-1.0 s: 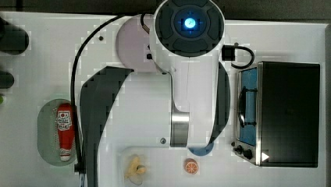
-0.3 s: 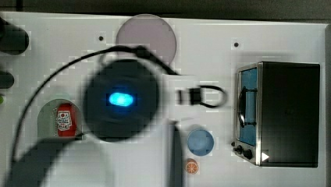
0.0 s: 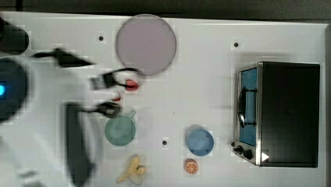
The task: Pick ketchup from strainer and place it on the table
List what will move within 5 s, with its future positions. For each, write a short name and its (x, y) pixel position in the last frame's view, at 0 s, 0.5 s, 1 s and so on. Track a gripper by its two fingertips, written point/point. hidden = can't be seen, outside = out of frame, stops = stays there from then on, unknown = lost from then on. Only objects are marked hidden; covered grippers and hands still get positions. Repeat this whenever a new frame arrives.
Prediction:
red ketchup bottle: hidden (66, 130) (66, 130) (66, 130) (66, 130) hidden (52, 131) (44, 122) (96, 100) (129, 86) hidden
gripper: (108, 107)/(77, 94) (48, 127)/(17, 126) (49, 120)/(21, 122) (71, 116)/(47, 116) (74, 120)/(52, 119) (72, 120)/(57, 119) (54, 122)/(36, 118) (47, 118)/(26, 114) (99, 89)/(80, 85) (182, 80)/(166, 72) (205, 97)/(192, 87)

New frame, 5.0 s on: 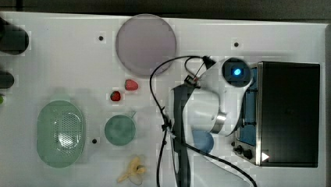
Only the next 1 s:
gripper: (203, 98)/(190, 89) (179, 110)/(162, 102) (183, 106)/(163, 96)

